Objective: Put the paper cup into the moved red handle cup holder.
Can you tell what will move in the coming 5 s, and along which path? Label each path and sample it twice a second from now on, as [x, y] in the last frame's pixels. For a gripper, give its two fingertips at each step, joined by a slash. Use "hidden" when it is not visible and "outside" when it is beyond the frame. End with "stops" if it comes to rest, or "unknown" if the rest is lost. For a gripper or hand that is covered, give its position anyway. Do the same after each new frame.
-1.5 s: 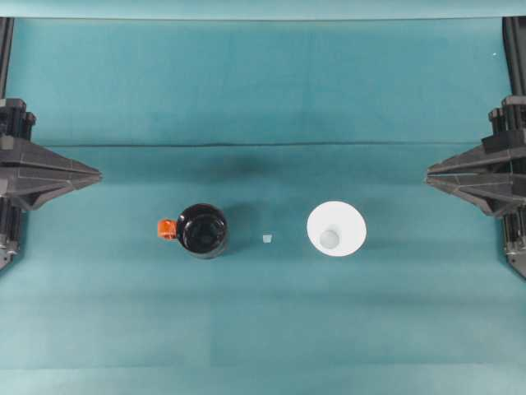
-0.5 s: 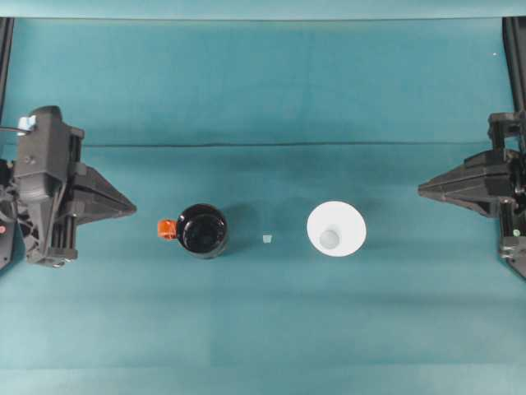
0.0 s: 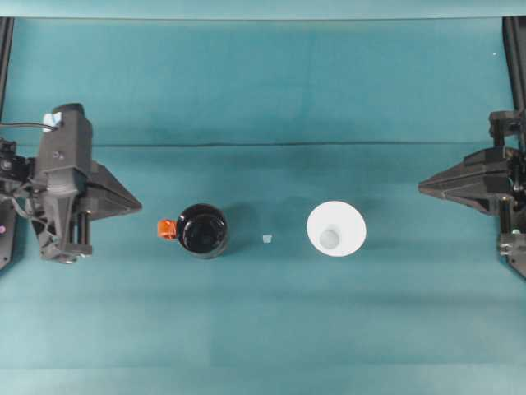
black cup holder with red handle: [198, 231] [198, 231] [198, 231] [198, 231] [198, 231] [198, 231] [198, 231] [198, 231] [200, 228] [203, 224] [210, 219]
robot's left gripper: [147, 205]/[147, 207] [154, 185]/[154, 241] [175, 200]/[175, 254] [173, 202]/[175, 254] [182, 202]/[183, 253] [183, 207]/[184, 257] [186, 206]/[187, 255] [190, 205]/[191, 255] [189, 221]/[189, 239] [189, 224]/[188, 239] [192, 216]/[192, 231]

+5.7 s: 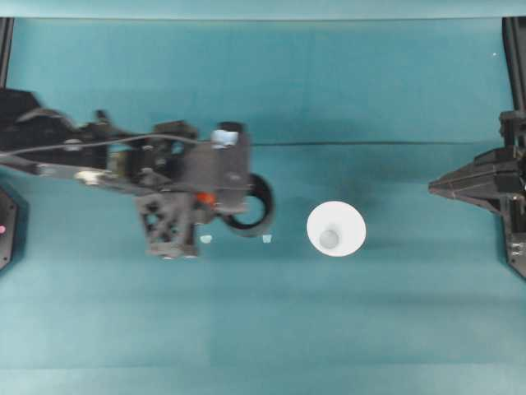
black cup holder with red handle: [242, 205] [261, 210] [259, 216] [261, 223] [262, 224] [263, 224] [262, 222] [261, 220] stops
robot's left gripper: [226, 201]/[225, 218] [245, 203]/[244, 220] [246, 212]/[245, 228] [248, 221]/[247, 236] [247, 221]/[247, 236] [250, 222]/[250, 237] [249, 216]/[248, 244] [255, 205]/[252, 254] [249, 191]/[246, 243] [210, 181]/[206, 236] [187, 180]/[182, 236]
robot's right gripper: [433, 187]/[433, 187] [433, 187]/[433, 187] [433, 187]/[433, 187] [433, 187]/[433, 187] [433, 187]/[433, 187] [433, 187]/[433, 187] [433, 187]/[433, 187] [433, 187]/[433, 187] [433, 188]/[433, 187] [433, 188]/[433, 188] [407, 187]/[407, 186]

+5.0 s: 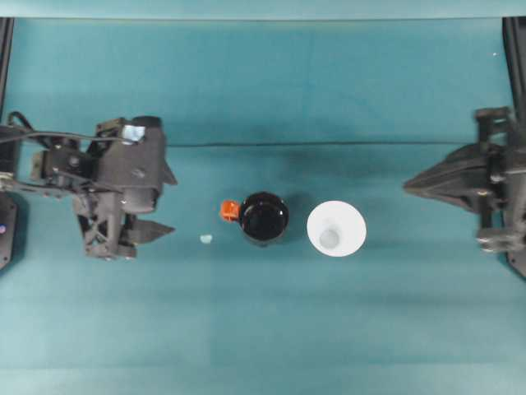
white paper cup: [336, 229] [336, 229] [336, 229] [336, 229] [336, 229] [336, 229] [339, 216] [342, 203] [344, 190] [302, 190] [268, 193]
robot's left gripper: [186, 180]/[182, 236] [174, 180]/[168, 236] stops
robot's right gripper: [406, 187]/[406, 186] [358, 208]/[369, 164] [340, 214]/[354, 170] [333, 220]/[352, 179] [335, 227]/[353, 187] [334, 226]/[350, 193] [338, 213]/[338, 212] [348, 194]/[348, 194] [343, 173]/[343, 172] [284, 162]/[284, 161] [270, 174]/[270, 174]

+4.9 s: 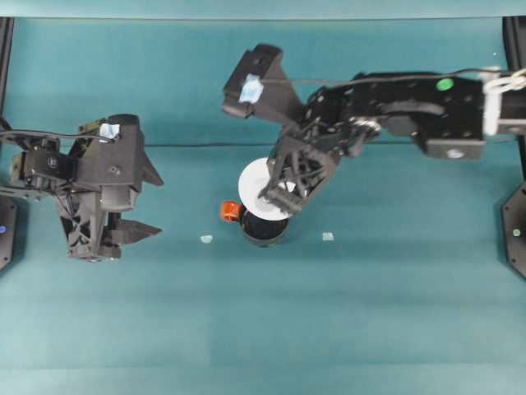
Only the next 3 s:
white paper cup: [270, 189] [263, 207] [261, 211] stops
robot's right gripper: [272, 170]/[272, 170] [266, 189]/[266, 189] [264, 193]/[264, 193] [265, 197]/[265, 195] [257, 216]/[273, 184] [257, 212]/[272, 179] [292, 208]/[305, 171]

